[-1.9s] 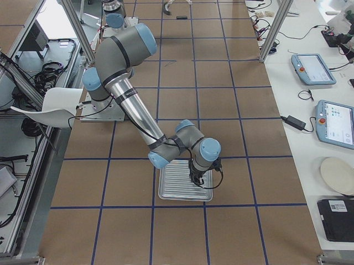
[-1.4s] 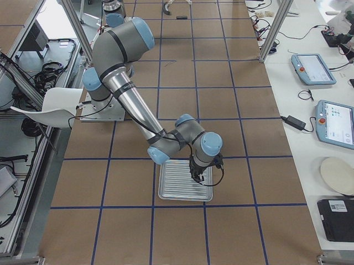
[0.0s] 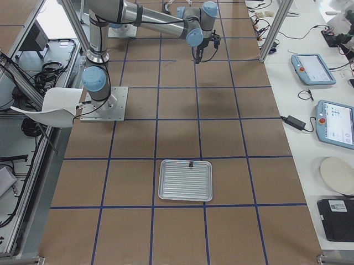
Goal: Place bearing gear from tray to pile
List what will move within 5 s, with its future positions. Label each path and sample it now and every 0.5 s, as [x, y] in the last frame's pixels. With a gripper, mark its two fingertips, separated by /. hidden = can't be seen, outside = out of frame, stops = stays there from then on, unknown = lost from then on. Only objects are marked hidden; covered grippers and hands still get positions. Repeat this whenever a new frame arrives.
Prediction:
small black bearing gear: [197, 63] [191, 53] [188, 52] [185, 53] hidden hidden [185, 53] [185, 53] [187, 50] [189, 44] [193, 37]
robot's left gripper: outside outside outside outside/[184, 3] [186, 9]/[185, 15] [187, 28]/[185, 35] [188, 41]/[186, 48] [187, 47]/[185, 53] [186, 49]/[184, 54] [186, 50]/[185, 52] [193, 36]/[193, 38]
robot's right gripper: [197, 62]/[197, 64] [189, 49]/[189, 51] [185, 47]/[185, 49] [192, 43]/[193, 53] [207, 64]/[211, 75] [208, 101]/[217, 112] [199, 127]/[212, 138] [189, 143]/[204, 153] [185, 158]/[201, 163] [186, 165]/[203, 168] [184, 164]/[199, 167]

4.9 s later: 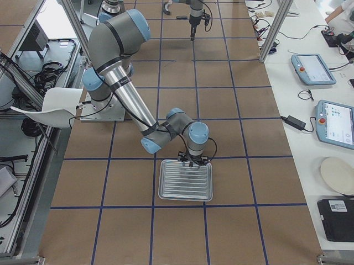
small black bearing gear: [192, 40] [198, 22] hidden hidden hidden hidden hidden hidden hidden hidden hidden
small black bearing gear: [191, 165] [191, 165] [195, 147] [200, 128] [200, 107] [194, 85] [188, 64] [184, 52] [183, 54] stops
robot's left gripper: [192, 39]/[191, 41] [196, 17]/[197, 18] [186, 8]/[186, 9] [180, 8]/[180, 9] [180, 5]/[181, 9] [181, 2]/[183, 7] [185, 0]/[186, 6] [189, 3]/[189, 9] [190, 9]/[189, 15] [190, 21]/[189, 28] [186, 37]/[185, 44]
robot's right gripper: [184, 164]/[199, 167] [186, 165]/[195, 167] [190, 164]/[194, 165] [201, 139]/[205, 141] [200, 99]/[203, 101] [196, 66]/[197, 69] [185, 50]/[186, 53] [181, 49]/[182, 52] [191, 41]/[192, 50] [199, 35]/[199, 46] [197, 35]/[198, 47]

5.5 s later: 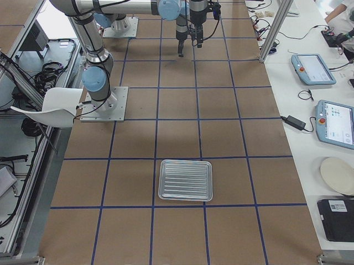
robot's left gripper: [182, 47]/[180, 55] [182, 51]/[181, 58] [181, 53]/[180, 58] [183, 52]/[183, 54] [192, 32]/[193, 34] [191, 12]/[191, 14] [184, 5]/[184, 6] [180, 4]/[181, 5] [179, 4]/[180, 6] [178, 2]/[179, 6] outside

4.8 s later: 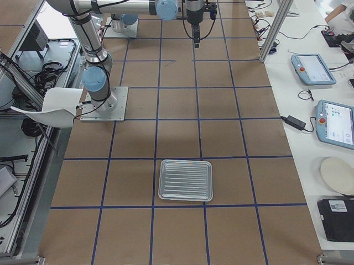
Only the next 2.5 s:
robot's left gripper: outside/[183, 1] outside outside/[190, 2] outside outside outside

